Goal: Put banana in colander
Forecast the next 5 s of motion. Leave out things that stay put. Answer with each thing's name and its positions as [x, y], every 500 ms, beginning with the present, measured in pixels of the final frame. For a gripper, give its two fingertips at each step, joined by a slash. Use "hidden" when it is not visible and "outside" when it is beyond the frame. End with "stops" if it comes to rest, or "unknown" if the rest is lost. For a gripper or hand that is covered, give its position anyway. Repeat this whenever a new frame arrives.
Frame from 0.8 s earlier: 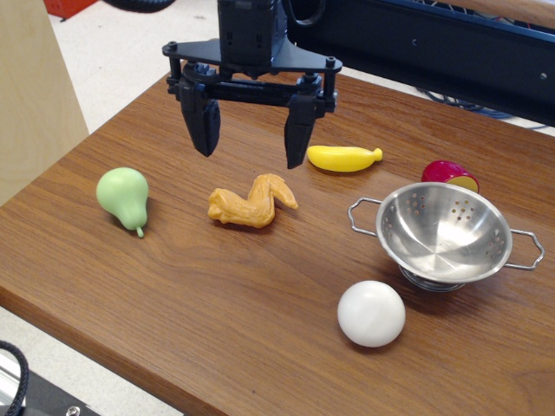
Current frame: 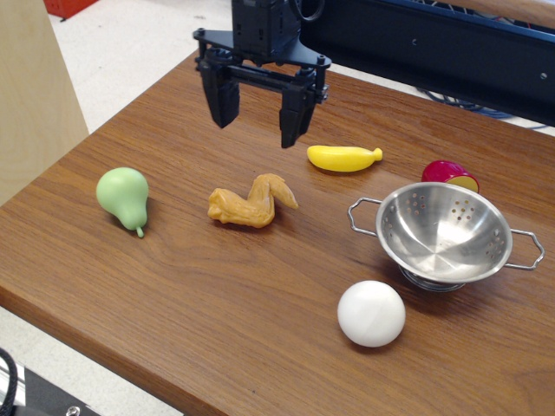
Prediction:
yellow toy banana: [343, 159] [343, 159] [343, 159] [343, 159] [343, 160] [340, 161] [348, 146] [381, 171] [415, 211] [431, 227] [437, 243]
black gripper: [223, 127]/[286, 147] [243, 113]/[285, 144] [289, 123]/[322, 157] [310, 134]/[343, 171] [325, 148]/[355, 181] [337, 156]/[360, 181] [351, 142]/[372, 160] [384, 167]/[410, 188] [418, 208]/[447, 231] [420, 202]/[468, 234] [411, 196]/[477, 237]

